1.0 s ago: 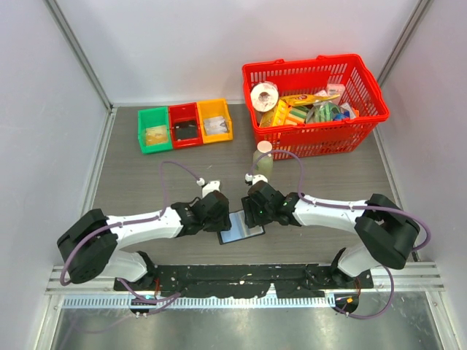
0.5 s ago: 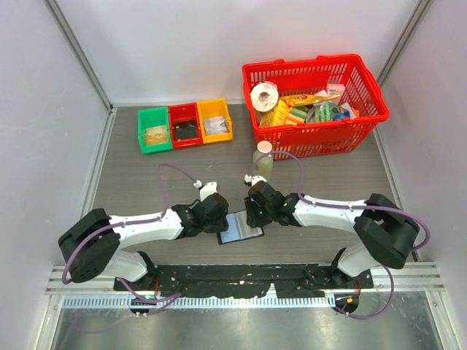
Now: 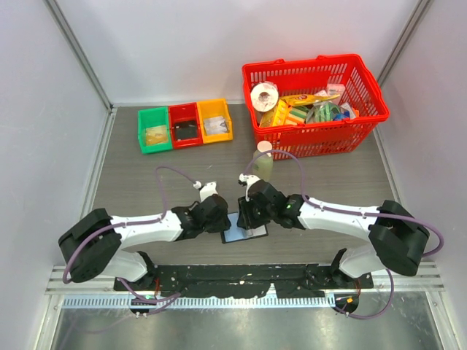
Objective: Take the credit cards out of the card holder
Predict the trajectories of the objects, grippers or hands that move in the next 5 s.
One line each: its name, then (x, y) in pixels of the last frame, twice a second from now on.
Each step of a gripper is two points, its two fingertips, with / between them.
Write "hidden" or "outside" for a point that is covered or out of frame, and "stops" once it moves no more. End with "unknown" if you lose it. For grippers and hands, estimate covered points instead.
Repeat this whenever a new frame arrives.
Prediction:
gold credit card: hidden hidden hidden (238, 227) (240, 225) (248, 219) (257, 208) (254, 208) (241, 200) (204, 164) (170, 140)
robot's left gripper: (224, 224)/(230, 223) (220, 226)/(227, 225) (219, 223)/(227, 221) (228, 227)/(230, 226) (230, 226)/(231, 226) (231, 225)/(231, 225) (218, 212)/(234, 210) (234, 195)/(247, 209) (242, 212)/(242, 212) (189, 157)/(189, 157) (150, 131)/(151, 131)
robot's right gripper: (239, 224)/(243, 222) (238, 226)/(246, 222) (248, 217)/(261, 212) (244, 225)/(252, 223) (244, 228)/(246, 228) (256, 221)/(256, 221) (265, 208)/(265, 208) (261, 211)/(261, 211) (261, 212)/(261, 211) (264, 203)/(280, 190) (280, 189)/(302, 181)

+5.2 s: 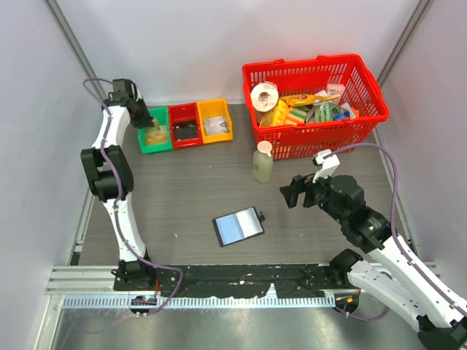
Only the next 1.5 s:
robot's left gripper: (154, 125)/(154, 125) (148, 137)/(162, 130) (129, 153)/(153, 140) (109, 194)/(135, 181)
robot's right gripper: (281, 188)/(303, 180) (284, 189)/(306, 182) (313, 181)/(340, 180) (345, 182)/(372, 188)

